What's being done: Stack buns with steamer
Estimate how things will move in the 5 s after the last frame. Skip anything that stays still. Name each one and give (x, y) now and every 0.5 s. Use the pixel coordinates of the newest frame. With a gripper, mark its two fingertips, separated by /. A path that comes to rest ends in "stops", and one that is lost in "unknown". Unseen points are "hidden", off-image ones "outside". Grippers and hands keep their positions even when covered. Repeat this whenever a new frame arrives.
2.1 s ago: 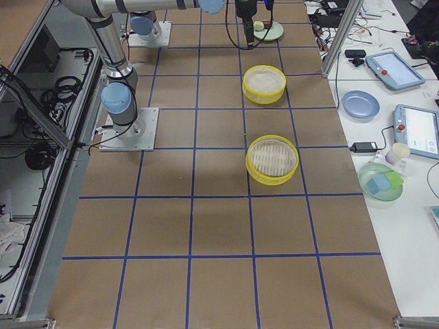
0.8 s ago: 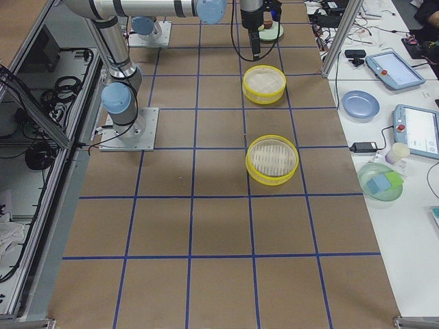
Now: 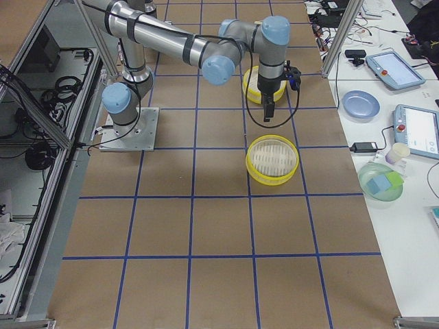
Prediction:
yellow steamer basket: (272, 160) (272, 160) (272, 160) (272, 160) (272, 160) (270, 157) (269, 155) (269, 139) (269, 122) (268, 111) (268, 105)
pale cream bun: hidden hidden hidden (259, 26) (259, 26) (263, 21) (268, 15) (275, 28) (279, 37) hidden hidden
robot's left gripper: outside (253, 3)/(254, 11) (257, 17)/(259, 25) (258, 22)/(259, 29) (258, 20)/(259, 27) (257, 26)/(258, 27) (266, 16)/(266, 17) (277, 25)/(278, 25) (277, 48)/(277, 48) (269, 67)/(271, 67) (264, 66)/(272, 67)
robot's right gripper: (264, 106)/(267, 122) (273, 140)/(277, 158) (280, 160)/(285, 179) (276, 167)/(281, 184) (273, 174)/(276, 185) (273, 181)/(273, 182) (274, 176)/(274, 178) (276, 158)/(277, 160) (273, 138)/(273, 140) (271, 128)/(271, 129) (271, 122)/(271, 124)

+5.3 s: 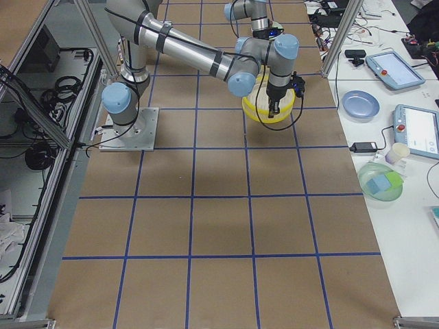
yellow steamer basket: (268, 101) (267, 89) (267, 77) (268, 73) (268, 71) (266, 73) stops
robot's left gripper: (261, 66)/(271, 68) (270, 45)/(277, 46) (270, 15)/(272, 22) (271, 9)/(271, 18) (272, 15)/(271, 24) (271, 20)/(269, 28) (271, 21)/(269, 28) (268, 25)/(268, 30) (269, 24)/(269, 26) (274, 20)/(275, 21) (279, 24)/(280, 24)
robot's right gripper: (271, 116)/(271, 118) (269, 111)/(269, 113) (265, 92)/(265, 93) (267, 85)/(267, 86) (266, 86)/(266, 87) stops

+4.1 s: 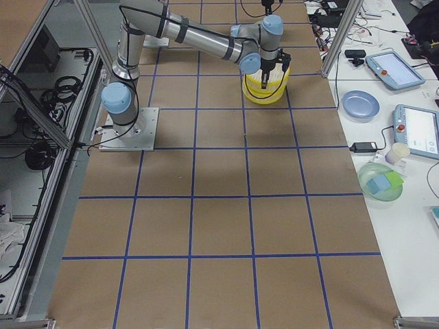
robot's left gripper: (270, 23)/(270, 25) (275, 20)/(275, 21) (279, 25)/(280, 25) (277, 38)/(278, 38) (271, 54)/(272, 54) (264, 59)/(273, 57) (263, 54)/(275, 51) (267, 33)/(274, 33) outside/(259, 4) outside outside
robot's right gripper: (264, 87)/(264, 88) (264, 88)/(264, 89) (263, 88)/(263, 89) (264, 87)/(263, 92) (268, 80)/(266, 91) (257, 58)/(256, 72) (246, 45)/(245, 59) (243, 42)/(244, 55) stops

